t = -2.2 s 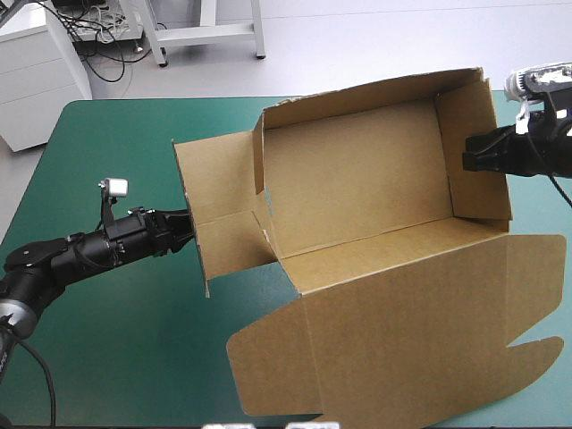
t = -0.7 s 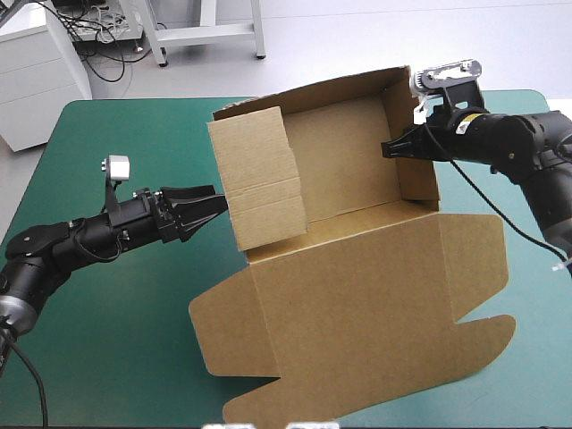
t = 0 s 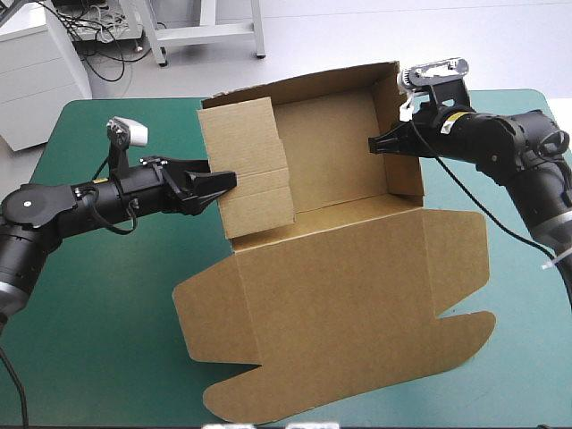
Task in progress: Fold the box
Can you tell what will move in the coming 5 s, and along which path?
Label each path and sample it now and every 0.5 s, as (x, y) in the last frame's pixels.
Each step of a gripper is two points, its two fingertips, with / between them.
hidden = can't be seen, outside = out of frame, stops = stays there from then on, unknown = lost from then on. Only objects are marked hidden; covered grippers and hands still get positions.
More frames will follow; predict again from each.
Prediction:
brown cardboard box: (330, 248) (330, 241) (320, 232) (322, 249) (322, 286) (318, 293) (315, 300) stops
left gripper: (237, 179)/(213, 167) (253, 167)/(217, 165) (248, 153)/(218, 159) (238, 160)/(224, 163) (248, 184)/(236, 185) (249, 195)/(234, 194) (250, 206)/(232, 203) (212, 227)/(193, 208) (173, 248)/(153, 214) (142, 299)/(122, 254) (131, 373)/(111, 329)
right gripper: (390, 137)/(398, 138) (392, 132)/(400, 132) (392, 132)/(400, 133) (393, 149)/(401, 150) (385, 182)/(395, 182) (377, 201)/(393, 198) (369, 219)/(391, 213) (372, 209)/(395, 203) (376, 199)/(399, 192) (373, 197)/(401, 189) (366, 209)/(397, 201)

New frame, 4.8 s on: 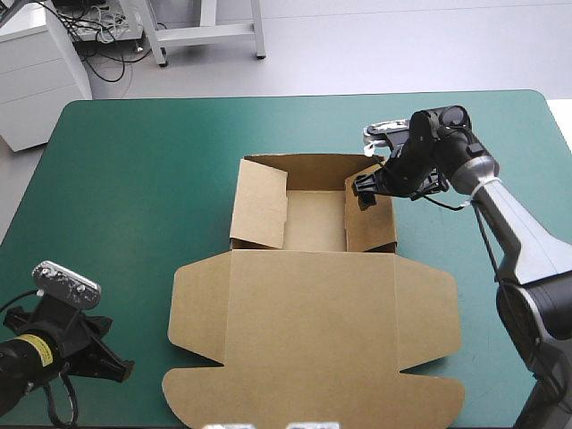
brown cardboard box: (315, 300) (317, 300) (369, 290) (433, 252) (472, 246) (478, 253) stops
left gripper: (130, 369)/(110, 324) (133, 381)/(112, 339) (134, 379)/(113, 338) (135, 377)/(113, 337) (137, 372)/(116, 331) (139, 366)/(117, 324) (140, 361)/(119, 316) (141, 358)/(120, 312) (141, 359)/(121, 314) (151, 370)/(132, 329) (147, 380)/(129, 334)
right gripper: (365, 206)/(398, 197) (369, 213)/(396, 207) (395, 185)/(403, 183) (496, 162)/(505, 160) (556, 171)/(569, 172) (539, 171)/(561, 172) (490, 170)/(517, 160) (453, 200)/(480, 179) (432, 275)/(458, 246) (446, 340)/(466, 299) (446, 376)/(464, 329)

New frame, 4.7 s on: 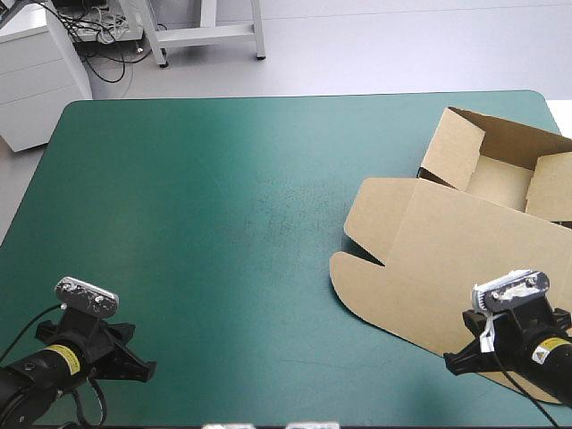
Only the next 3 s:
left gripper: (153, 369)/(134, 328) (141, 389)/(125, 339) (139, 404)/(122, 354) stops
right gripper: (447, 362)/(466, 316) (445, 387)/(463, 340) (442, 396)/(459, 351) stops

